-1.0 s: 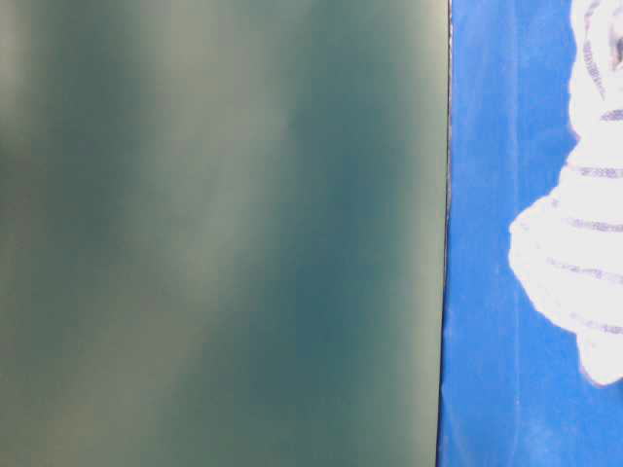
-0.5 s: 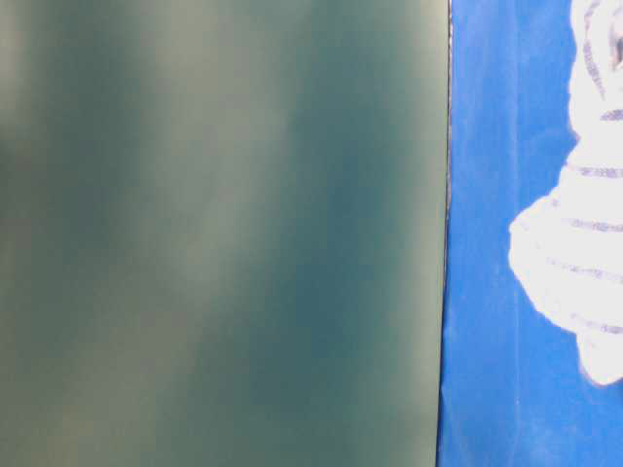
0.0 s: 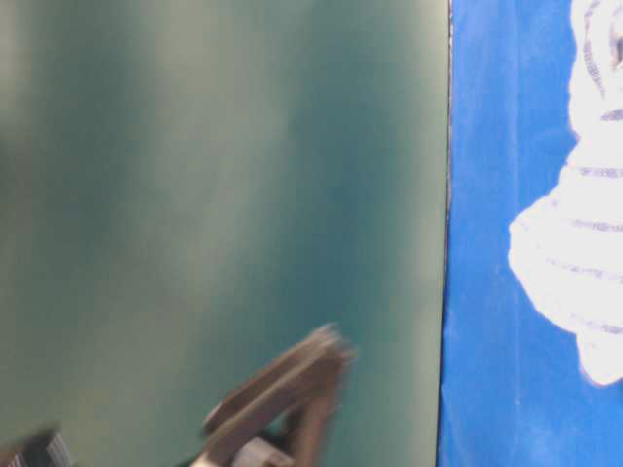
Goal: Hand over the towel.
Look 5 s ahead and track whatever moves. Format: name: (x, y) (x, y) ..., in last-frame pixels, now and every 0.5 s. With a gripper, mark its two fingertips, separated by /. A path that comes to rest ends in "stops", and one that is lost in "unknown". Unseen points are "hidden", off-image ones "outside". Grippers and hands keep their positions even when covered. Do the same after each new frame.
white towel with blue stripes: (587, 209) (589, 209) (591, 209) (500, 213) (339, 231) (277, 251) (277, 258) (273, 286) (264, 328) (272, 334) (238, 180)
left gripper: (349, 350)/(329, 331) (472, 330)/(460, 317) (595, 311)/(591, 303) (443, 294)/(433, 289) (180, 292)/(167, 283) (95, 300)/(84, 291) (95, 300)/(84, 292) (97, 304)/(86, 296) (99, 310)/(89, 302) (109, 308)/(91, 298) (102, 372)/(89, 362)
right gripper: outside outside outside outside outside outside (187, 191)/(220, 183) (200, 238)/(225, 226) (222, 317)/(232, 297) (231, 322)/(237, 305) (153, 152)/(165, 141)

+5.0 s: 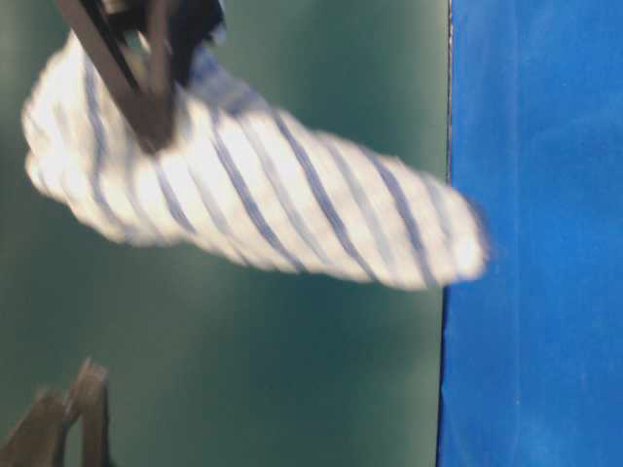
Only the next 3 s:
white towel with blue stripes: (238, 180) (238, 122) (371, 162) (504, 203) (555, 220) stops
left gripper: (102, 372)/(90, 362) (90, 428)/(76, 422) (94, 427)/(79, 421) (98, 426)/(82, 420) (103, 427)/(87, 420) (109, 428)/(93, 421) (115, 430)/(99, 422)
right gripper: (153, 153)/(165, 141) (150, 94)/(164, 84) (339, 140)/(346, 131) (529, 187)/(529, 178) (500, 178)/(504, 174) (332, 133)/(348, 139) (164, 89)/(191, 103)

